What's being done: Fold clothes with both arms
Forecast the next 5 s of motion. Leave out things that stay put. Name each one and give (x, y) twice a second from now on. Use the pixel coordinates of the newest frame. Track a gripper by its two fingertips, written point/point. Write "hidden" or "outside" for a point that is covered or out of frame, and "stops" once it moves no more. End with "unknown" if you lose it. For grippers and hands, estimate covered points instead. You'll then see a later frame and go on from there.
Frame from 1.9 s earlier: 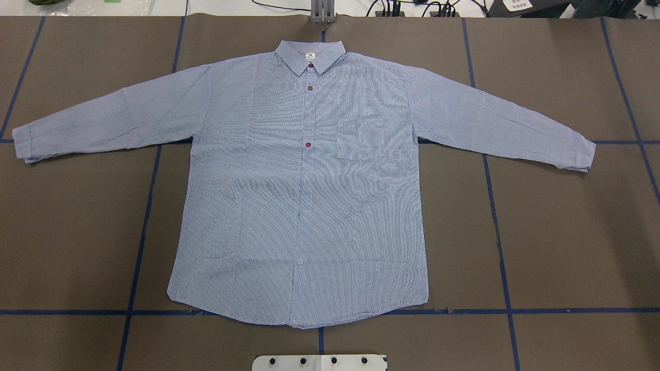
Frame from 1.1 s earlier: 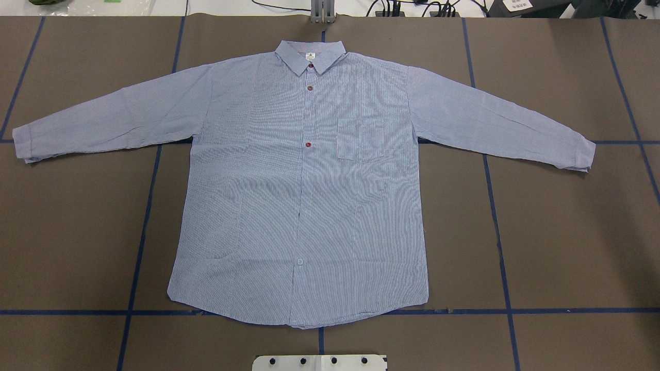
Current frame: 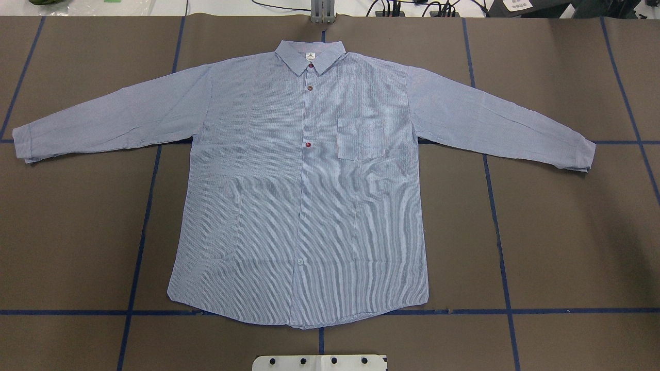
light blue striped shirt: (300, 173) (300, 173) (300, 173) (300, 173) (300, 173) (300, 173) (301, 173) (298, 173) (292, 174) (283, 177) (279, 179)
robot's right gripper: outside (587, 125)/(622, 119) (585, 142)/(614, 139) (578, 158)/(606, 155) (577, 167)/(600, 164) (576, 168)/(594, 166) (579, 162)/(580, 162) (557, 130)/(557, 130) (455, 94)/(455, 94) (331, 72)/(332, 72) (263, 89)/(263, 89)

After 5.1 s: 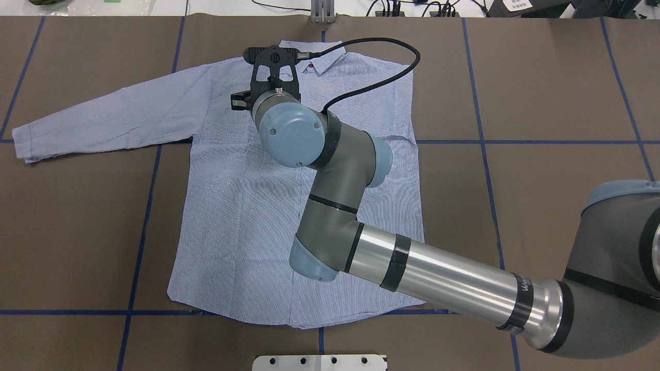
robot's left gripper: outside outside outside outside outside outside outside outside/(19, 135) outside/(27, 142) (5, 138)/(35, 142) (11, 141)/(42, 146)
robot's right gripper: (260, 94)/(260, 94) (245, 108)/(261, 108) (240, 94)/(281, 95) (294, 78)/(335, 78) (333, 68)/(373, 68) (441, 56)/(484, 49) (508, 51)/(552, 41) (517, 51)/(559, 40) stops

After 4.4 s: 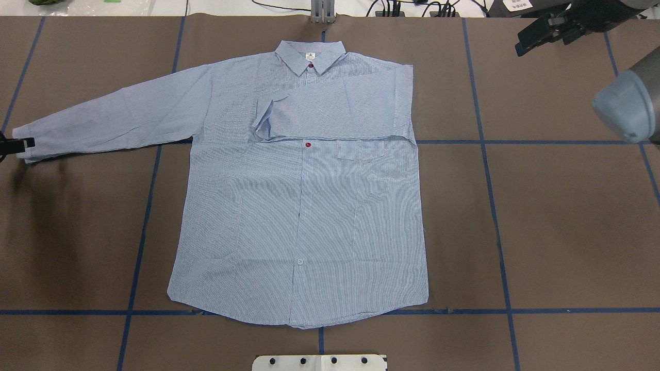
light blue striped shirt: (278, 179) (278, 179) (278, 179) (278, 179) (279, 179) (282, 179) (284, 179) (294, 181) (302, 185) stops
robot's left gripper: (3, 138)/(34, 142) (11, 141)/(42, 145) (15, 143)/(45, 148) (19, 146)/(44, 150) (27, 148)/(38, 150) (42, 147)/(42, 147) (74, 133)/(74, 133) (150, 73)/(151, 73) (259, 52)/(260, 52) (323, 81)/(323, 81) (353, 113)/(357, 112)

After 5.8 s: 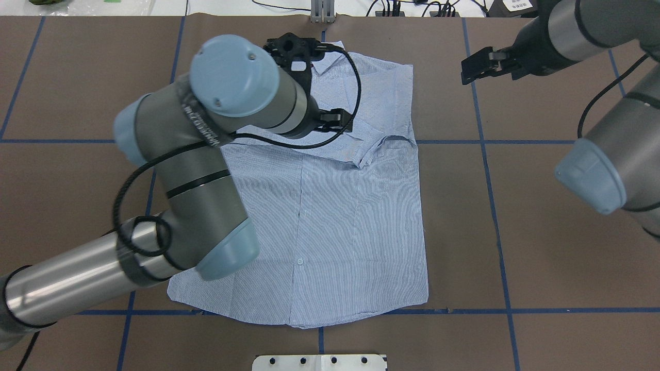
robot's left gripper: (296, 127)/(340, 130) (208, 159)/(254, 168) (148, 209)/(193, 215) (162, 274)/(206, 273) (174, 288)/(214, 287) (171, 287)/(208, 285) (166, 284)/(201, 282) (166, 285)/(199, 283) (165, 287)/(197, 285) (173, 287)/(191, 286) (179, 286)/(186, 286)
robot's right gripper: (463, 81)/(509, 77) (430, 168)/(477, 167) (433, 246)/(482, 246) (428, 257)/(476, 256) stops

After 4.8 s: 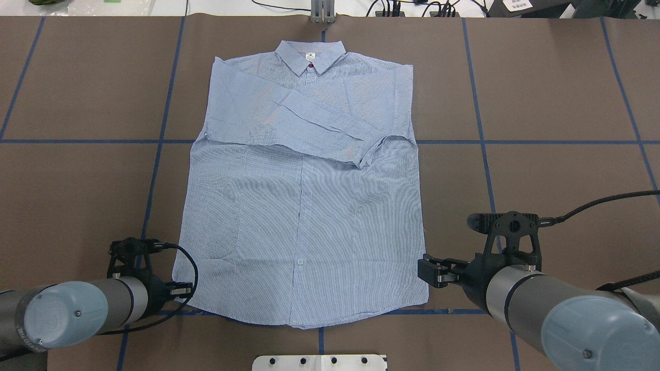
light blue striped shirt: (305, 189) (305, 189) (305, 189) (305, 189) (305, 189) (305, 189) (305, 189) (305, 189) (307, 194) (311, 213) (314, 219)
robot's left gripper: (176, 286)/(189, 286) (183, 285)/(183, 285) (186, 283)/(186, 283) (188, 283)/(188, 283) (189, 283)/(189, 283) (190, 283)/(190, 283) (191, 283)/(191, 283) (191, 283)/(191, 283) (193, 282)/(193, 282) (196, 282)/(196, 282) (163, 290)/(163, 290)
robot's right gripper: (426, 260)/(474, 258) (426, 261)/(473, 259) (422, 271)/(469, 271) (414, 289)/(450, 290) (420, 295)/(437, 296) (416, 296)/(432, 297) (417, 292)/(433, 292) (420, 291)/(428, 291) (420, 289)/(420, 289) (428, 284)/(428, 284) (467, 288)/(467, 288)

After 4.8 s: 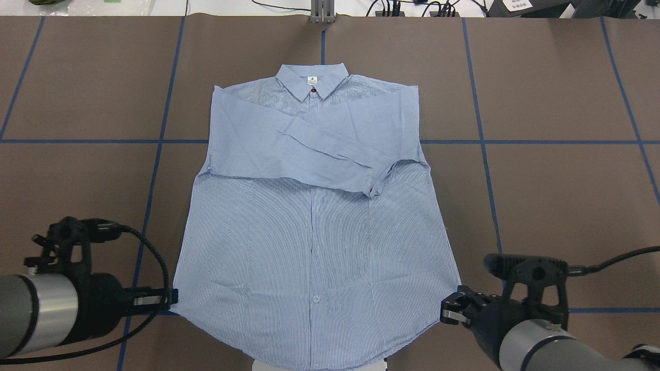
light blue striped shirt: (315, 225) (314, 208) (312, 186) (311, 164) (314, 155) (315, 152) (315, 149) (315, 146) (315, 142) stops
robot's left gripper: (179, 292)/(180, 292) (161, 251)/(161, 251) (176, 177)/(177, 177) (186, 132)/(186, 132) (204, 98)/(205, 98) (218, 76)/(218, 76) (217, 81)/(217, 81) (216, 74)/(216, 74) (211, 69)/(211, 69) (208, 71)/(208, 71) (203, 68)/(214, 71)
robot's right gripper: (456, 291)/(456, 291) (458, 274)/(458, 274) (442, 212)/(442, 212) (416, 147)/(416, 147) (417, 104)/(417, 104) (408, 92)/(408, 92) (413, 98)/(413, 98) (416, 79)/(416, 79) (421, 81)/(421, 81) stops

